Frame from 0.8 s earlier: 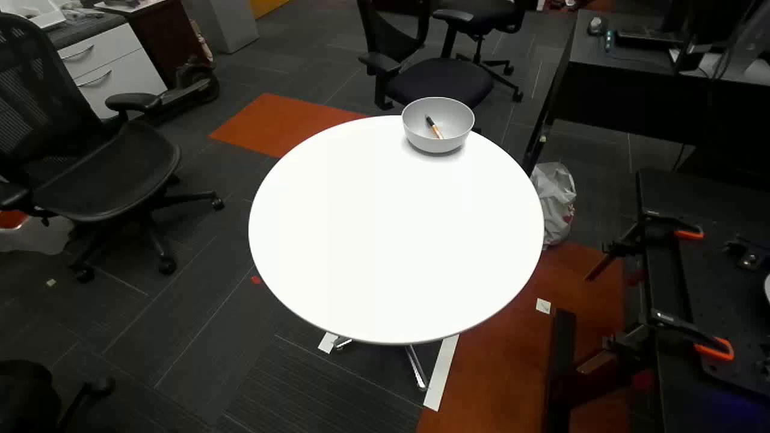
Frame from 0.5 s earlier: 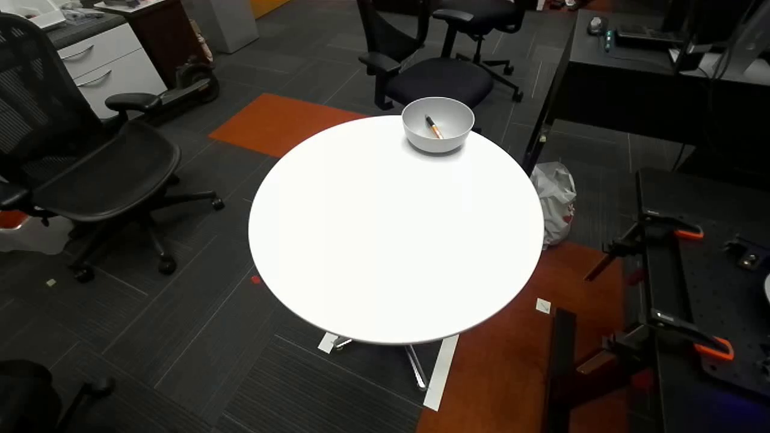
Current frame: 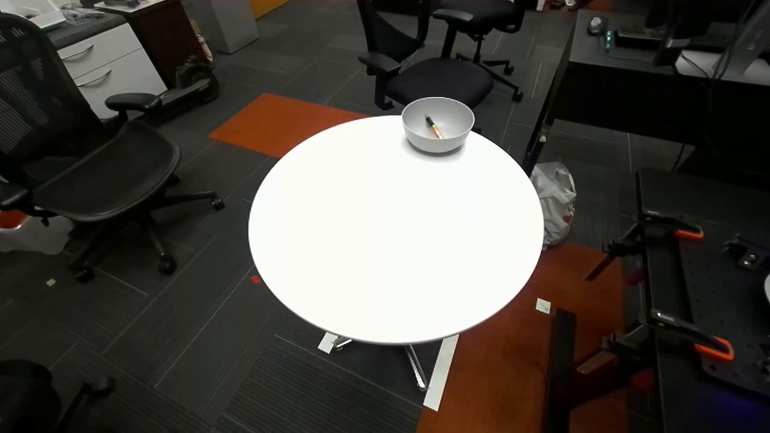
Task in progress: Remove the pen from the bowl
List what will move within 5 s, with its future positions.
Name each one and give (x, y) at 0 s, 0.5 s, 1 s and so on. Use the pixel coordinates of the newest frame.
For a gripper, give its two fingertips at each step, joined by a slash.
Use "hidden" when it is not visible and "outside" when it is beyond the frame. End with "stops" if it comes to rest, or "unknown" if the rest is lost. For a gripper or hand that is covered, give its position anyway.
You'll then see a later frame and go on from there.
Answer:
orange and black pen: (434, 127) (434, 127) (434, 127) (434, 127) (434, 127) (434, 127) (434, 127) (434, 127) (433, 129) (433, 123) (438, 89)
gripper: (652, 26)/(663, 61) (570, 16)/(557, 45) (501, 29)/(475, 49) (474, 65)/(446, 80) (463, 88)/(432, 102) (450, 97)/(419, 109) (450, 110)/(420, 122) (448, 120)/(421, 131) (435, 127)/(425, 131) (430, 119)/(425, 121) (430, 82)/(425, 84)

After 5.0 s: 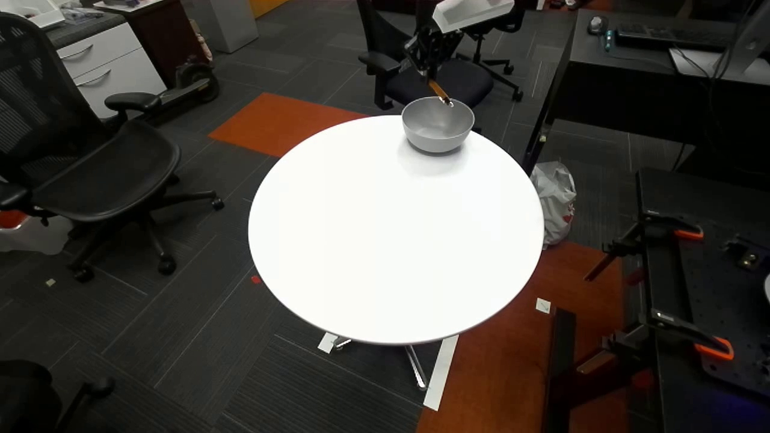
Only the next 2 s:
orange and black pen: (438, 89) (411, 95) (399, 111) (390, 129) (381, 147)
gripper: (430, 82)/(425, 84) (401, 80)/(396, 83) (382, 103)/(377, 107) (379, 129)/(374, 132) (378, 130)/(372, 134)

